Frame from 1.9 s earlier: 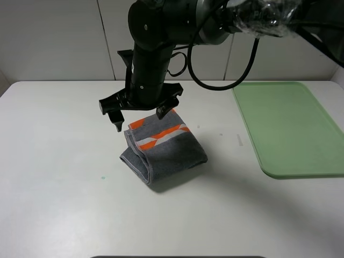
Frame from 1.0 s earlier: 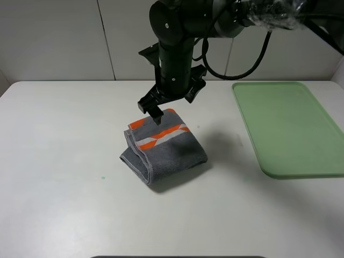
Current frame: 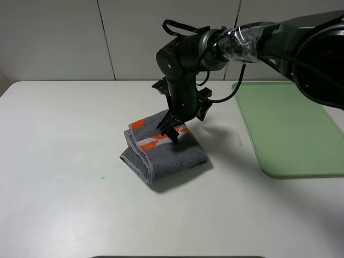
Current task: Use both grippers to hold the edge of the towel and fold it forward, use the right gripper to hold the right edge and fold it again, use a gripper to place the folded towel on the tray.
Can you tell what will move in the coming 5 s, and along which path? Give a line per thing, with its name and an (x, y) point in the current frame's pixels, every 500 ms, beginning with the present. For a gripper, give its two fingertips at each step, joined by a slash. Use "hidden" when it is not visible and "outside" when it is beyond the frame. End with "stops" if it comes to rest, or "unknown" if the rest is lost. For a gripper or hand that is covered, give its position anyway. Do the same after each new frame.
folded gray towel with orange and white stripes: (163, 147) (164, 147) (167, 146) (168, 145) (169, 145) (174, 141) (185, 135) (197, 129) (219, 122) (244, 116) (265, 111)
black robot gripper: (176, 143)/(202, 120) (177, 143)/(198, 126) (181, 141)/(191, 133) (184, 139)/(188, 135) (184, 138)/(188, 134) (189, 131)/(192, 127) (199, 123)/(202, 120) (209, 115)/(212, 112) (232, 111)/(236, 108) (260, 108)/(263, 105) (282, 106)/(286, 104)

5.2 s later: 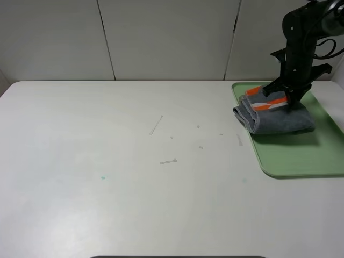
folded gray towel with orange and white stripes: (274, 110) (283, 114) (285, 116) stops
black robot gripper: (291, 107)/(294, 105) (300, 109)/(304, 107) (294, 111)/(323, 103) (291, 113)/(329, 104) (290, 99)/(331, 94) (294, 91)/(338, 90) (310, 114)/(343, 114) (326, 140)/(343, 141) outside outside outside

